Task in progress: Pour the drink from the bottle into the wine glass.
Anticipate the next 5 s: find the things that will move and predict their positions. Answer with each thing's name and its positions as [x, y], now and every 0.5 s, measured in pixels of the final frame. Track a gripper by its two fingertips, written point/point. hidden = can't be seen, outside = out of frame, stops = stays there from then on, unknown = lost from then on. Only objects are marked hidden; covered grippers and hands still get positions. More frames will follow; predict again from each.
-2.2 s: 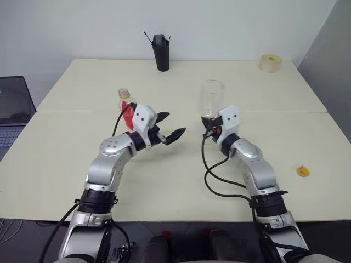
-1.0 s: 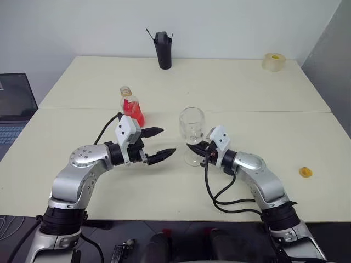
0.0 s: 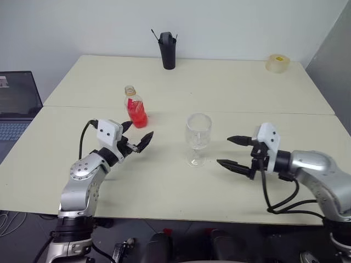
plastic bottle of red drink: [136, 107] [137, 107] [137, 107] [139, 107] [140, 108] [148, 100] [159, 84] [170, 81] [176, 88] [178, 90] [180, 92]
left gripper: [132, 122]/[154, 131] [122, 117]/[146, 122] [126, 112]/[148, 115] [128, 109]/[148, 112] [131, 107]/[148, 110] [139, 100]/[154, 103] [150, 83]/[165, 89] [161, 76]/[172, 89] [170, 79]/[175, 93] [175, 80]/[176, 94] [180, 81]/[178, 94]
right gripper: [217, 160]/[227, 139] [219, 129]/[230, 100] [216, 129]/[227, 101] [214, 131]/[226, 104] [212, 133]/[225, 107] [225, 133]/[239, 109] [228, 151]/[246, 126] [225, 150]/[245, 128] [224, 146]/[245, 125] [220, 147]/[241, 125] [217, 148]/[238, 125]

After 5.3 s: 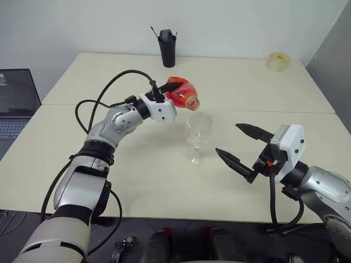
plastic bottle of red drink: [181, 93] [182, 93] [183, 93] [183, 92] [183, 91] [182, 90] [183, 88] [183, 86] [184, 85] [186, 86] [186, 85]
left gripper: [183, 82]/[178, 95] [184, 82]/[179, 95] [185, 81]/[180, 94] [186, 80]/[180, 93] [186, 79]/[181, 92] [185, 77]/[180, 90] [186, 75]/[181, 88] [187, 73]/[182, 86] [187, 72]/[182, 85] [189, 73]/[184, 86] [187, 74]/[185, 88]

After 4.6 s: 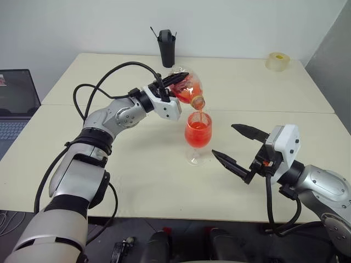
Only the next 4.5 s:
plastic bottle of red drink: [186, 87] [186, 85] [142, 92] [135, 100] [128, 108] [123, 110] stops
left gripper: [189, 73]/[185, 87] [186, 75]/[185, 89] [133, 96]/[148, 98] [128, 104]/[144, 106] [123, 111]/[141, 114] [118, 113]/[136, 115] [111, 108]/[133, 110] [102, 87]/[128, 88] [115, 85]/[132, 95] [134, 90]/[140, 110]
right gripper: [212, 150]/[231, 125] [211, 148]/[231, 123] [213, 121]/[234, 96] [207, 120]/[226, 96] [200, 119]/[218, 96] [198, 120]/[215, 97] [199, 121]/[215, 98] [200, 121]/[216, 98] [217, 133]/[229, 107] [238, 148]/[246, 118]

